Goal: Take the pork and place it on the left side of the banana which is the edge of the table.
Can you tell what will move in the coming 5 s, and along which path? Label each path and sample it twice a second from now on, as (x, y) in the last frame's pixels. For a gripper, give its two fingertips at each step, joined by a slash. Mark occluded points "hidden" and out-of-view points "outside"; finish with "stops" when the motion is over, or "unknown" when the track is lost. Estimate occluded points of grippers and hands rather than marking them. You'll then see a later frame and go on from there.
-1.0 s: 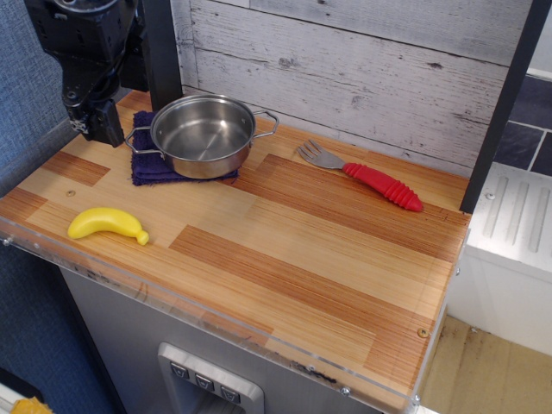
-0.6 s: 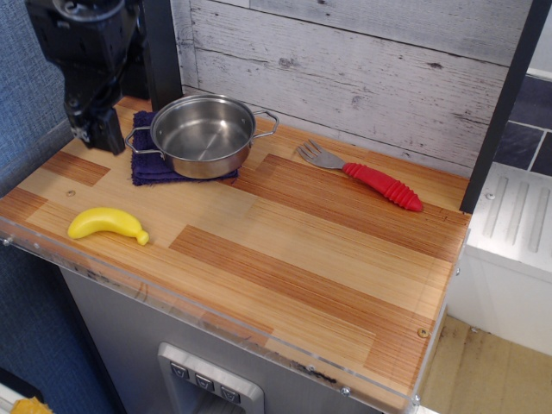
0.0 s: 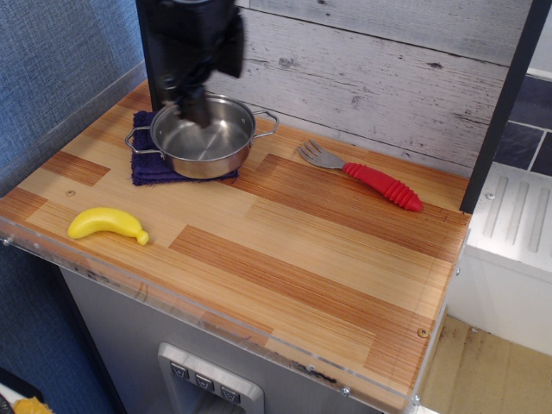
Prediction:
fork with red handle: (362, 176) (362, 176) (362, 176) (362, 176) (360, 179) (356, 184) (359, 179) (348, 155) (337, 132) (268, 182) (226, 244)
black robot gripper: (203, 125)/(234, 76) (295, 144)/(326, 97) (364, 173)/(396, 132) (368, 198)/(401, 165) (372, 212)/(398, 186) (373, 208)/(391, 189) (377, 203)/(395, 184) (365, 181)/(385, 159) (353, 159)/(375, 135) (284, 212)/(310, 185) (237, 279)/(270, 251)

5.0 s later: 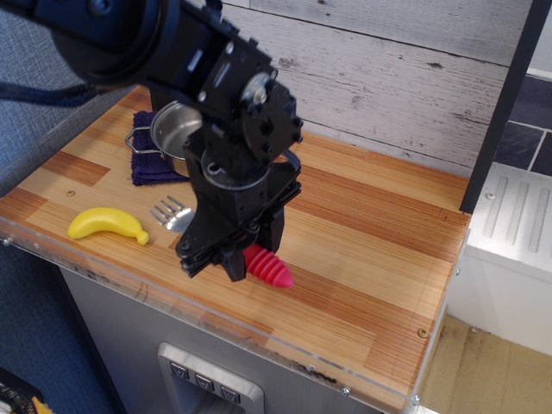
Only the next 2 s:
fork with red handle: (226, 244) (221, 269) (217, 281) stops
black robot gripper: (237, 279)/(270, 251) (233, 302)/(266, 274) (228, 313)/(265, 285) (229, 290)/(280, 250) (241, 256)/(294, 214)

